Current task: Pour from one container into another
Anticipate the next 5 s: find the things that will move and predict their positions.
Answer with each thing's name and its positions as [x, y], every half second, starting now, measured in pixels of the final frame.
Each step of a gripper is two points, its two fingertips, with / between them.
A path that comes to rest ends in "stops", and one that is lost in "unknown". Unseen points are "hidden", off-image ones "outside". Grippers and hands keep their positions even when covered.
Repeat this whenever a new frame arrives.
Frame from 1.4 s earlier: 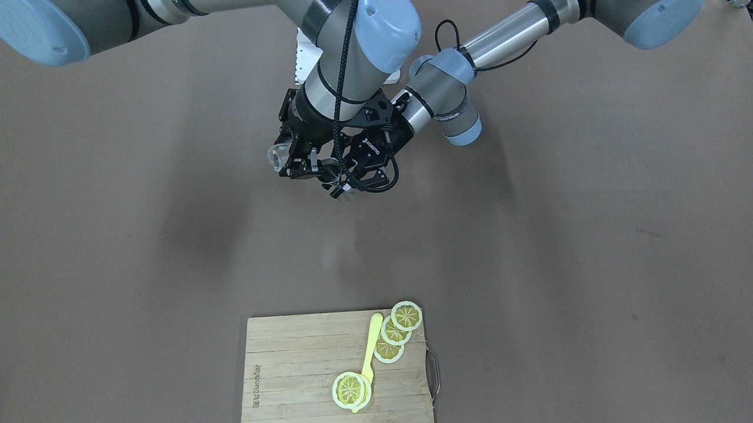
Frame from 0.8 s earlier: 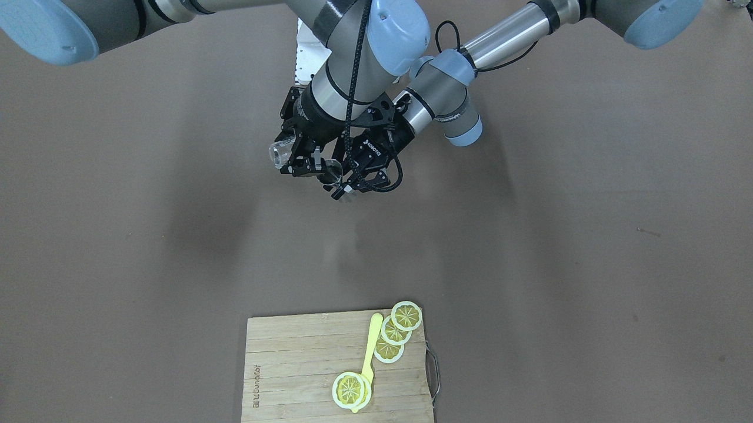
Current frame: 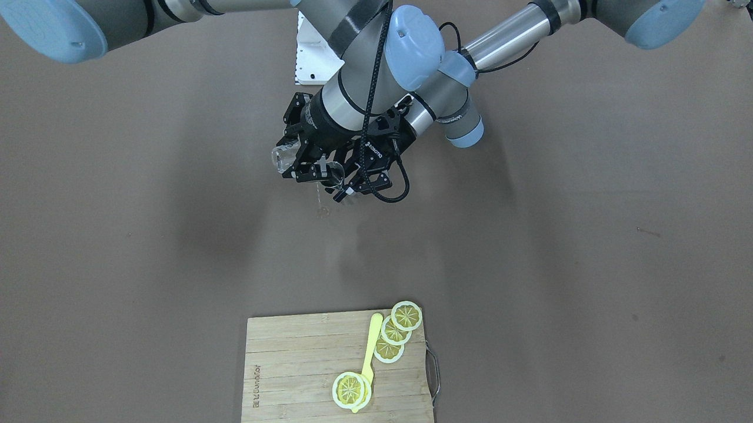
clear glass measuring cup: [298, 160] [299, 159] [300, 159] [298, 164] [292, 174] [286, 184] [229, 185] [145, 194] [103, 212] [79, 233] [64, 246]
steel double-cone jigger: [339, 183] [340, 184] [341, 185] [341, 186] [341, 187] [341, 188] [342, 188] [350, 197] [377, 211] [410, 226] [437, 232]
robot's left gripper: [334, 201]/[327, 194] [335, 202]/[328, 195] [336, 202]/[329, 195] [336, 203]/[330, 196] [337, 204]/[330, 196] [337, 204]/[331, 197] [338, 205]/[332, 198] [345, 214]/[338, 207] [361, 235]/[354, 227] [395, 255]/[386, 247] [440, 257]/[430, 250]
robot's right gripper: [281, 150]/[287, 176] [279, 148]/[284, 174] [281, 144]/[286, 170] [293, 161]/[297, 186] [290, 177]/[293, 203] [279, 178]/[281, 205] [224, 180]/[223, 209] [146, 188]/[142, 217] [107, 202]/[103, 230] [88, 226]/[82, 252] [85, 247]/[77, 272]

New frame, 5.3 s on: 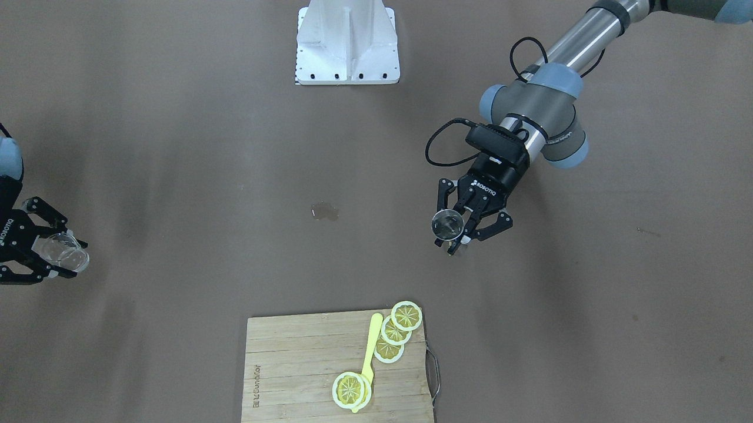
clear glass measuring cup: [61, 250] [93, 248] [125, 246] [158, 252] [171, 256] [174, 258] stops
steel double-cone jigger: [448, 230] [480, 229] [512, 228] [564, 238] [591, 240] [606, 238] [620, 239] [623, 239] [624, 238] [621, 237] [618, 236]
robot's left gripper: [463, 254]/[452, 247] [482, 249]/[472, 243] [508, 250]/[497, 244] [565, 262]/[553, 258] [589, 262]/[576, 260] [610, 258]/[598, 258] [624, 257]/[614, 259] [626, 257]/[616, 259] [632, 254]/[623, 257] [632, 253]/[624, 256] [625, 249]/[617, 253]
robot's right gripper: [83, 250]/[73, 275] [91, 254]/[78, 278] [147, 245]/[135, 268] [180, 249]/[168, 269] [188, 255]/[176, 275] [190, 256]/[178, 277] [189, 246]/[167, 284] [181, 250]/[156, 289] [180, 251]/[154, 293] [155, 258]/[126, 304] [88, 282]/[52, 327]

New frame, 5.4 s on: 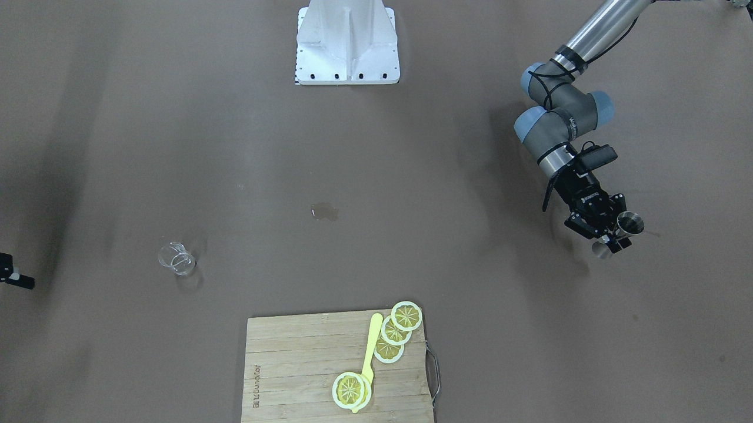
steel double-cone jigger: [619, 234] [613, 233] [608, 232] [605, 232] stops
robot's left gripper: [627, 247]/[619, 251] [621, 246]/[613, 250] [616, 244]/[608, 247] [615, 243]/[607, 247] [615, 243]/[607, 247] [617, 241]/[602, 247] [622, 230]/[589, 245] [622, 222]/[587, 236] [623, 214]/[588, 227] [624, 201]/[588, 213] [625, 178]/[586, 188]
robot's right gripper: [34, 286]/outside outside outside outside outside outside outside outside stops

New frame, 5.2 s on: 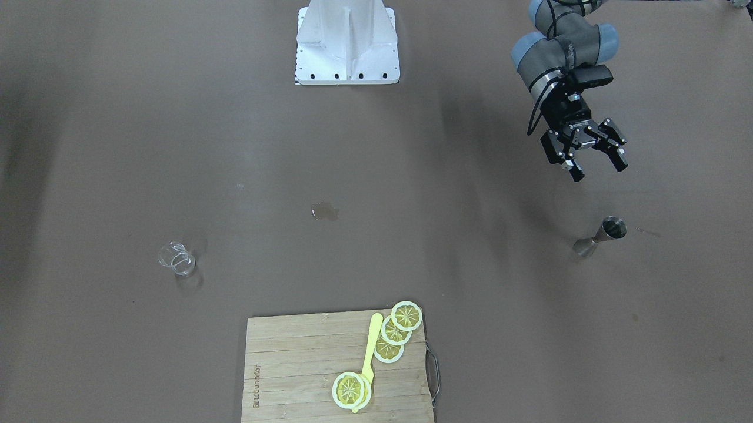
robot's left gripper: [623, 171]/[583, 181] [611, 152]/[564, 164] [599, 165]/[547, 176] [623, 212]/[559, 217] [664, 269]/[600, 267] [736, 294]/[673, 284] outside/[705, 240] outside outside outside outside

